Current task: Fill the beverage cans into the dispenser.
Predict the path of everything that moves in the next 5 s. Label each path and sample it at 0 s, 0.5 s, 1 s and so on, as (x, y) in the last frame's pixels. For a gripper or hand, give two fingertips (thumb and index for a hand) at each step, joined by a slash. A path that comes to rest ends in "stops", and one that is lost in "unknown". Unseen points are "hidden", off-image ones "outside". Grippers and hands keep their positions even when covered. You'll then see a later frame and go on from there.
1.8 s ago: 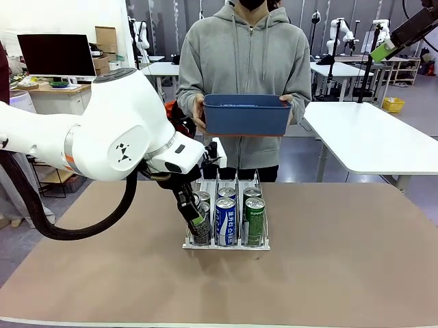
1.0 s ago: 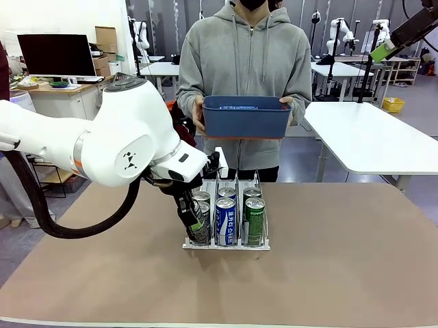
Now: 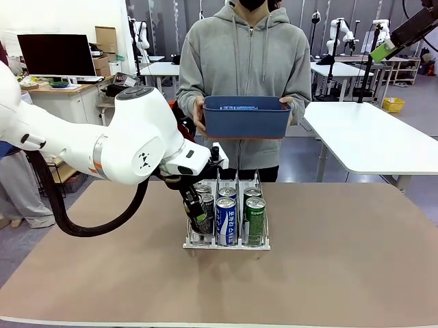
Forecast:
robot's left gripper: (201, 217)/(196, 203) (204, 217)/(199, 204) (204, 223)/(199, 211) (204, 223)/(199, 211) (206, 226)/(200, 211) (207, 222)/(198, 204) (201, 213)/(190, 192) (201, 214)/(190, 192) (201, 214)/(190, 192) (189, 185)/(178, 167) (134, 107)/(127, 91)

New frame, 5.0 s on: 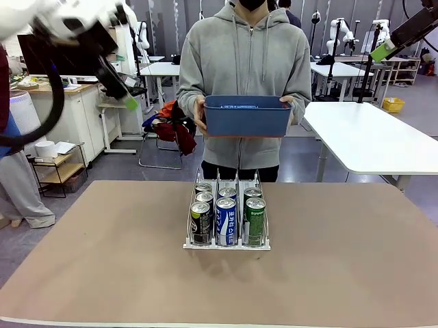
blue Pocari Sweat can: (239, 113) hidden hidden hidden hidden (216, 60) (166, 68) (153, 86) (158, 88) stops
hand on the left: (203, 101)/(206, 127) (202, 96)/(204, 122) (211, 82)/(217, 89) (227, 100)/(234, 105) (223, 97)/(229, 103) (211, 67)/(220, 71) (175, 72)/(161, 79) (173, 87)/(143, 96) (177, 90)/(147, 98) stops
hand on the right: (280, 99)/(288, 121) (279, 97)/(288, 120) (279, 97)/(288, 120) (278, 96)/(287, 120) (277, 97)/(286, 122) (280, 96)/(289, 119) (282, 92)/(292, 116) (282, 90)/(293, 116) (281, 93)/(291, 118) (282, 97)/(291, 121) (281, 97)/(290, 121)
robot's left gripper: (134, 107)/(127, 91) (124, 62)/(116, 47) (124, 60)/(116, 45) (125, 60)/(117, 45) (125, 60)/(117, 45) (125, 60)/(117, 45) (125, 60)/(117, 45) (125, 60)/(117, 45) (125, 60)/(117, 45) (125, 60)/(117, 45) (132, 61)/(120, 46)

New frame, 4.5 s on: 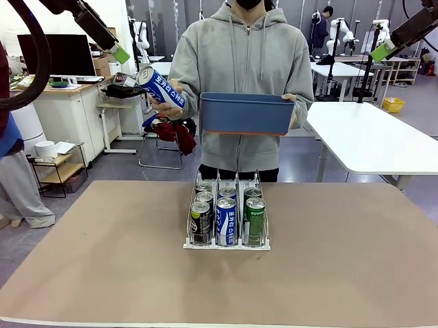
hand on the left: (181, 90)/(151, 98) (179, 89)/(149, 98) (178, 89)/(148, 97) (177, 88)/(146, 97) (176, 88)/(146, 97) (176, 87)/(145, 96) (175, 87)/(144, 96) (173, 86)/(143, 95) stops
robot's left gripper: (125, 60)/(117, 45) (132, 61)/(120, 46) (146, 76)/(134, 61) (150, 82)/(138, 67) (151, 85)/(139, 71) (154, 85)/(141, 73) (154, 85)/(147, 78) stops

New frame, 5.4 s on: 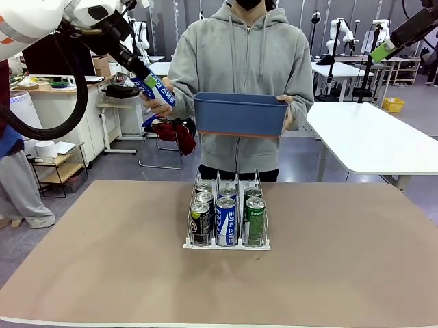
blue Pocari Sweat can: (153, 87) (153, 89) (153, 89) (153, 89) (153, 89) (153, 89) (153, 105) (151, 146) (147, 159) (178, 170) (206, 197)
hand on the left: (172, 88)/(142, 96) (173, 86)/(140, 99) (177, 85)/(148, 113) (187, 91)/(182, 124) (202, 91)/(202, 117) stops
hand on the right: (276, 98)/(285, 122) (276, 95)/(286, 120) (277, 93)/(288, 118) (281, 92)/(291, 117) (282, 90)/(292, 115) (284, 92)/(293, 116) (283, 94)/(292, 117) (282, 95)/(291, 118) stops
robot's left gripper: (153, 84)/(144, 77) (153, 85)/(144, 77) (153, 85)/(144, 77) (153, 85)/(144, 77) (153, 85)/(144, 77) (153, 85)/(144, 77) (156, 99)/(147, 92) (151, 152)/(146, 141) (149, 155)/(144, 144) (176, 154)/(164, 148) (211, 189)/(197, 181)

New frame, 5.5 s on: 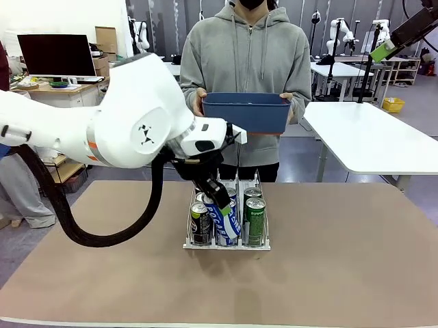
blue Pocari Sweat can: (226, 221) (226, 221) (226, 221) (227, 217) (226, 212) stops
blue Pocari Sweat can: (227, 210) (227, 210) (227, 210) (228, 207) (227, 203) stops
robot's left gripper: (227, 209)/(216, 198) (227, 214)/(216, 203) (232, 218)/(220, 206) (230, 220)/(218, 208) (232, 209)/(219, 199) (225, 211)/(212, 201) (226, 209)/(213, 199) (229, 214)/(216, 205) (233, 219)/(221, 209) (235, 220)/(219, 207) (236, 209)/(216, 194)

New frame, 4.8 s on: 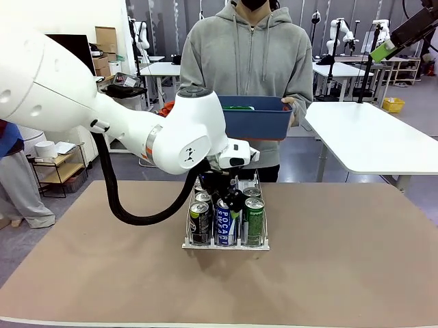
green beverage can: (235, 113) (235, 113) (235, 113) (235, 113) (235, 113) (236, 113) (236, 112) (237, 112) (238, 111) (240, 94) (294, 73)
blue plastic bin: (247, 118) (246, 118) (246, 116) (247, 117) (248, 117) (248, 117) (248, 116) (247, 117) (245, 118) (244, 115) (230, 112)
hand on the left: outside outside outside outside (207, 98)/(205, 124) (209, 99)/(206, 125) (210, 99)/(206, 125) (211, 100)/(206, 125) (210, 101)/(205, 126) (208, 98)/(204, 123) (195, 95)/(189, 120)
hand on the right: (281, 100)/(289, 123) (281, 100)/(289, 122) (281, 99)/(289, 122) (281, 99)/(289, 122) (281, 100)/(290, 122) (281, 100)/(292, 124) (281, 100)/(294, 127) (270, 102)/(279, 124) (242, 107)/(239, 115) (244, 88)/(235, 100) (286, 72)/(291, 84)
robot's left gripper: (236, 217)/(218, 202) (234, 202)/(212, 186) (235, 203)/(213, 186) (235, 202)/(213, 186) (216, 158)/(195, 144) (170, 87)/(156, 76) (138, 41)/(121, 35) (118, 43)/(103, 39) (121, 38)/(105, 34) stops

